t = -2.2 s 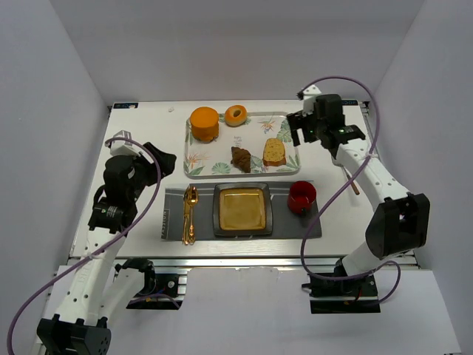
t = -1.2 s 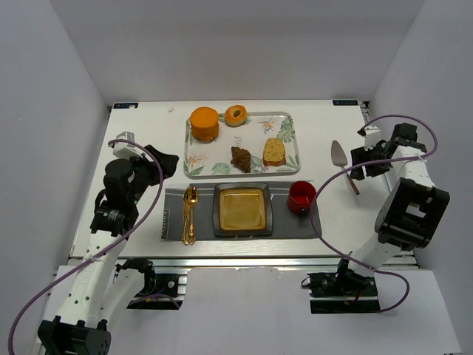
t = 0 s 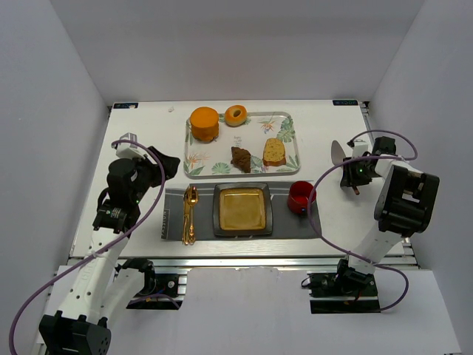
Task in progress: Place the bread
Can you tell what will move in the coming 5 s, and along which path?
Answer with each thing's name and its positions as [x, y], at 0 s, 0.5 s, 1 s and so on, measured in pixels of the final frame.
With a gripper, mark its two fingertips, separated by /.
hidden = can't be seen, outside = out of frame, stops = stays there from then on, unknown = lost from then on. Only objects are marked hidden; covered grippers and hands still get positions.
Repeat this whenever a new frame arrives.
metal cake server with wooden handle: [343, 163] [343, 163] [341, 163] [321, 132] [294, 122] [273, 123] [260, 124] [257, 126] [255, 125] [255, 118] [257, 119]
robot's right gripper: [342, 184]/[349, 183] [345, 181]/[351, 180] [347, 181]/[349, 181] [329, 151]/[332, 150] [288, 117]/[290, 116] [273, 122]/[275, 121] [272, 135]/[274, 134] [273, 140]/[275, 138] [272, 138]/[273, 136] [276, 130]/[277, 128] [277, 129]/[278, 127]

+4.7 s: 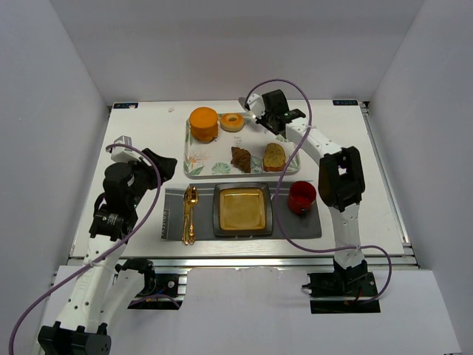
metal cake server with wooden handle: [256, 113] [258, 123] [256, 126] [255, 130] [258, 128] [259, 124] [251, 129] [246, 132] [246, 134] [245, 136] [244, 138]
robot's right gripper: [276, 126]/[278, 124] [277, 132]/[279, 129] [276, 133]/[277, 131] [279, 135]/[280, 132] [282, 134]/[283, 132] [282, 129]/[283, 127] [272, 132]/[273, 129] [269, 135]/[270, 133] [269, 139]/[269, 136] [267, 142]/[268, 140] [266, 146]/[267, 144]

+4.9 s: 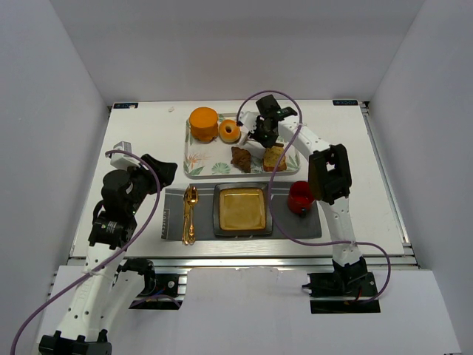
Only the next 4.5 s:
metal cake server with wooden handle: [244, 138] [247, 135] [251, 131] [249, 158] [250, 192] [254, 200] [257, 181] [318, 134] [341, 154] [339, 157]
orange bagel: [229, 131] [232, 126] [234, 121] [231, 149] [231, 185] [233, 198] stops
robot's right gripper: [265, 146]/[266, 144] [270, 145]/[271, 144] [269, 142]/[270, 140] [272, 159]/[273, 157] [274, 195]/[275, 192] [281, 200]/[281, 197] [284, 184]/[284, 181] [332, 148]/[334, 146] [349, 172]/[351, 172] [345, 175]/[347, 175]

